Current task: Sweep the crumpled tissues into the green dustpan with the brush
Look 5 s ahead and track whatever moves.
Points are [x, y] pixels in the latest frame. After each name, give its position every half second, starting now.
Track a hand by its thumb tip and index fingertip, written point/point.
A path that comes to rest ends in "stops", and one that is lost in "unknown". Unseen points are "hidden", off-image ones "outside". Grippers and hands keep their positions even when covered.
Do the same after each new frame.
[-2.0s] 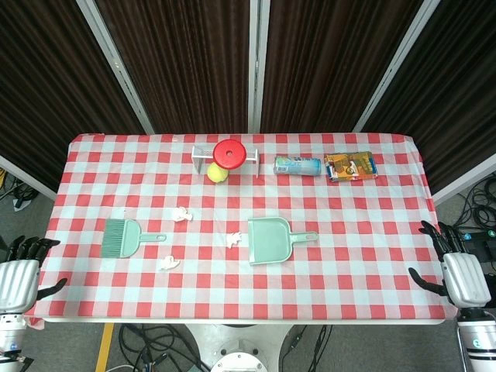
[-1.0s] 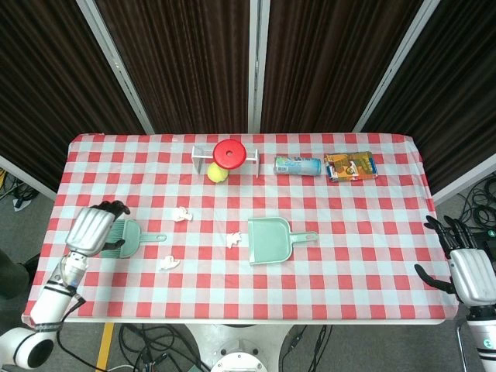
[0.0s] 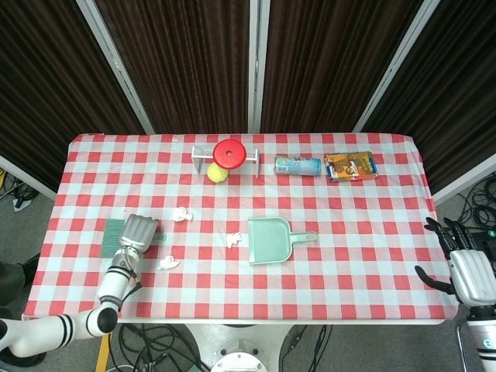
green hand brush: [129, 238] [129, 238] [129, 236] [120, 228] [113, 235] [114, 239] [114, 240] [117, 244] [135, 258] [163, 255] [196, 249]
green dustpan: [276, 240] [276, 240] [276, 240] [276, 240] [276, 240] [276, 240] [275, 241] [271, 240] [269, 240] [260, 242] [258, 241]
left robot hand: [153, 242]/[157, 223] [153, 242]/[157, 224] [149, 238]/[154, 221] [137, 231]/[140, 217] [128, 238]/[132, 225] [129, 244]/[133, 230] [129, 244]/[133, 230] [133, 248]/[136, 234] [148, 258]/[150, 244] [176, 253]/[179, 239] [209, 247]/[211, 234]
right robot hand: [416, 267]/[424, 226] [417, 267]/[425, 227] [405, 263]/[411, 225] [359, 251]/[352, 222] [317, 244]/[310, 223] [303, 245]/[295, 228] [300, 244]/[292, 230] [296, 244]/[288, 230] [294, 243]/[285, 228] [283, 243]/[274, 229] [282, 243]/[273, 228]

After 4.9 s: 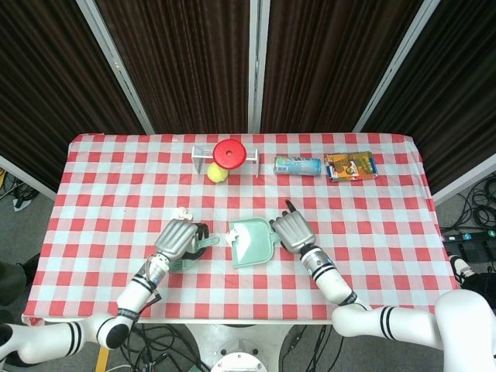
green hand brush: [191, 251] [216, 241] [179, 222] [184, 219] [215, 239] [196, 241] [198, 242] [218, 239] [233, 236] [247, 235] [219, 228]
green dustpan: [258, 241] [260, 241] [260, 242] [261, 239] [257, 239] [255, 242] [252, 242] [248, 242] stops
crumpled white tissue: [182, 215] [182, 215] hidden hidden hidden [215, 230] [219, 231] [228, 231] hidden hidden [246, 229]
crumpled white tissue: hidden [209, 258] [211, 256] [211, 256] [211, 256] [211, 256] [211, 256] [217, 254] [233, 253] hidden [243, 253]
crumpled white tissue: [232, 236] [232, 237] [232, 237] [232, 237] [230, 238] [230, 239] [228, 239] [232, 235] hidden hidden [248, 240]
left robot hand: [204, 249]/[206, 236] [230, 239]/[231, 226] [191, 219]/[192, 205] [197, 213]/[198, 200] [228, 235]/[230, 222] [207, 236]/[207, 222] [208, 236]/[206, 223] [228, 231]/[226, 219] [246, 230]/[243, 216] [258, 229]/[257, 215] [230, 223]/[229, 210]
right robot hand: [281, 243]/[272, 228] [284, 243]/[277, 229] [285, 244]/[277, 229] [286, 242]/[277, 228] [280, 242]/[272, 228] [278, 243]/[270, 229] [276, 243]/[267, 229] [272, 243]/[263, 229] [269, 243]/[262, 229] [268, 243]/[262, 229] [273, 248]/[263, 228]

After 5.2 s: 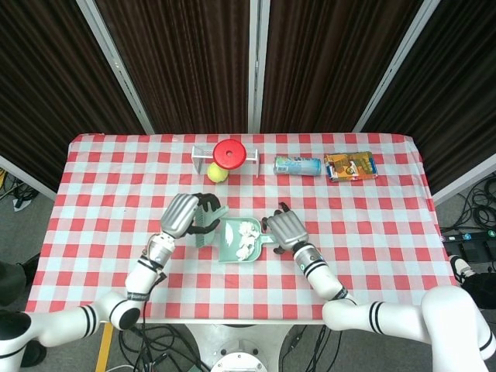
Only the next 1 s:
green hand brush: [208, 225] [179, 222] [183, 222]
left robot hand: [219, 221]/[218, 208] [191, 224]/[194, 211] [178, 224]/[183, 197]
right robot hand: [274, 250]/[263, 228] [288, 240]/[278, 214] [319, 235]/[312, 205]

